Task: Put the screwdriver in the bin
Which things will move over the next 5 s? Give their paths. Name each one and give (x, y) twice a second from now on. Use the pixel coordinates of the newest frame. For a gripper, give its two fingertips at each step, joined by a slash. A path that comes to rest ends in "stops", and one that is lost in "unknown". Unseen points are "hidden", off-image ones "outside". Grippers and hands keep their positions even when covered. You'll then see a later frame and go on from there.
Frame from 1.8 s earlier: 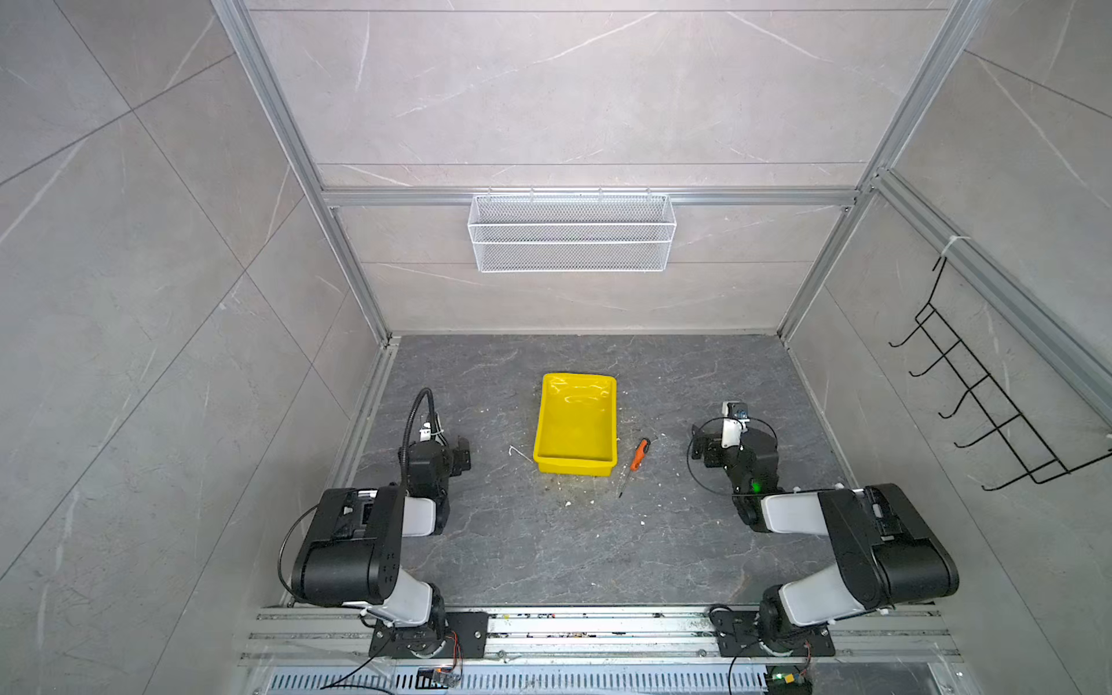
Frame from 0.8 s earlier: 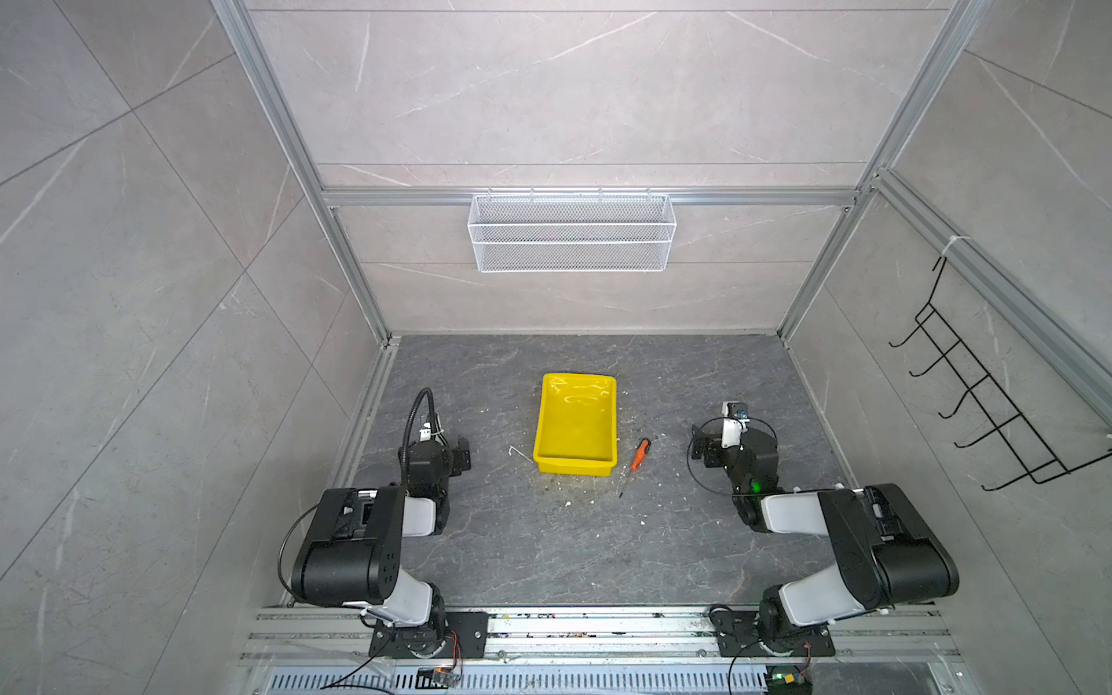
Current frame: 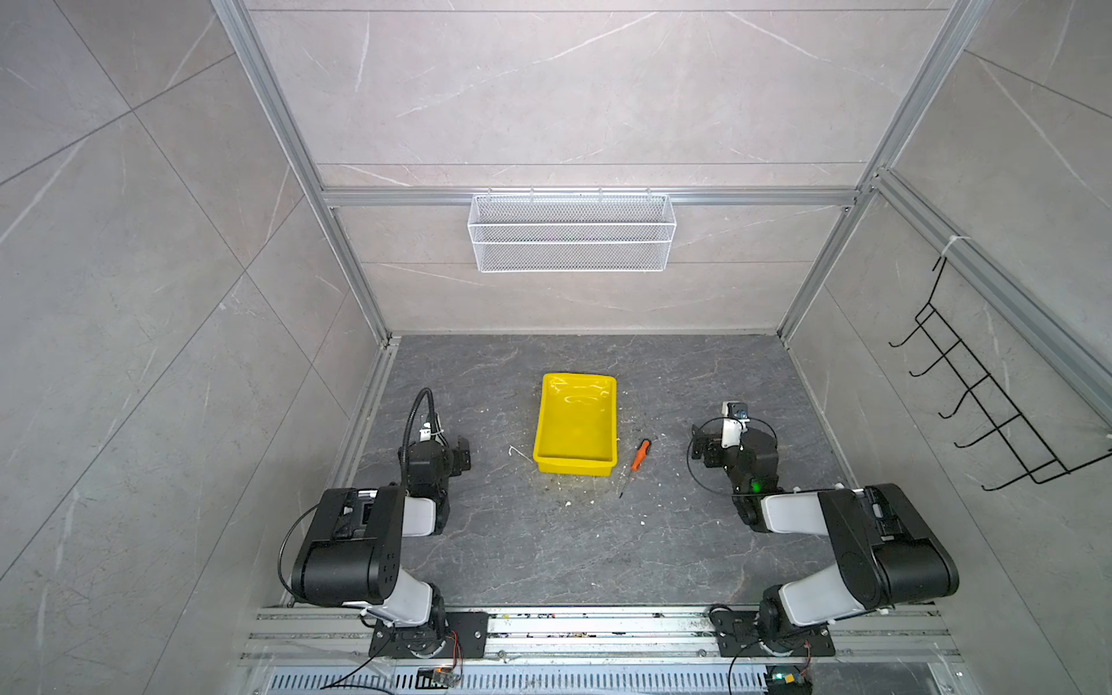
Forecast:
left gripper: (410, 440)/(464, 440) (410, 440)/(464, 440) (415, 421)/(472, 421) (427, 414)/(482, 418) (441, 445)/(485, 459) (439, 454)/(478, 467) stops
right gripper: (695, 427)/(751, 427) (695, 427)/(751, 427) (700, 424)/(757, 424) (722, 426)/(777, 430) (758, 438)/(804, 452) (737, 469)/(756, 453) (693, 461)/(706, 439) (653, 444)/(667, 422) (641, 446)/(656, 435) (635, 452)/(649, 452) (637, 453)/(648, 457)

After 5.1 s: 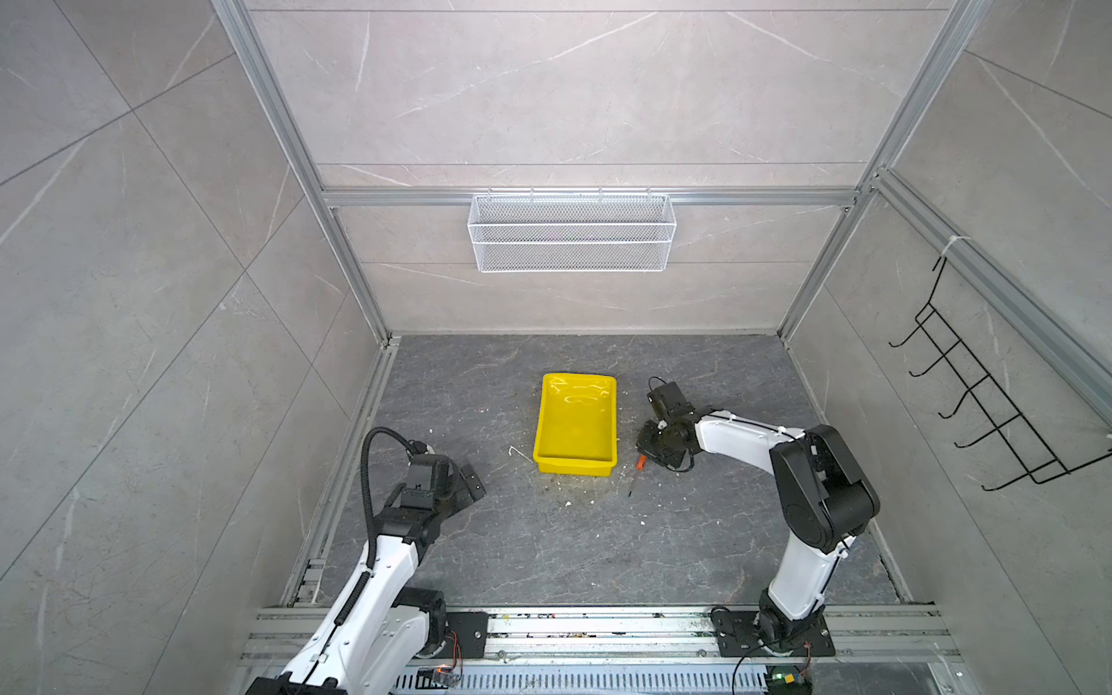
orange-handled screwdriver: (641, 464) (660, 457) (606, 433) (579, 433) stops
left gripper: (438, 457)/(474, 467) (438, 457)/(476, 467) (438, 457)/(476, 467) (440, 457)/(478, 467) (440, 457)/(478, 467) (440, 457)/(480, 469) (441, 457)/(481, 471) (441, 457)/(483, 471) (443, 454)/(483, 468) (411, 442)/(462, 441) (408, 441)/(464, 439)
right gripper: (638, 453)/(648, 457) (657, 447)/(667, 450) (601, 423)/(611, 426) (573, 422)/(586, 426) (573, 422)/(591, 426) (646, 422)/(669, 429) (692, 445)/(732, 445) (708, 436)/(758, 436) (702, 429)/(757, 429) stops

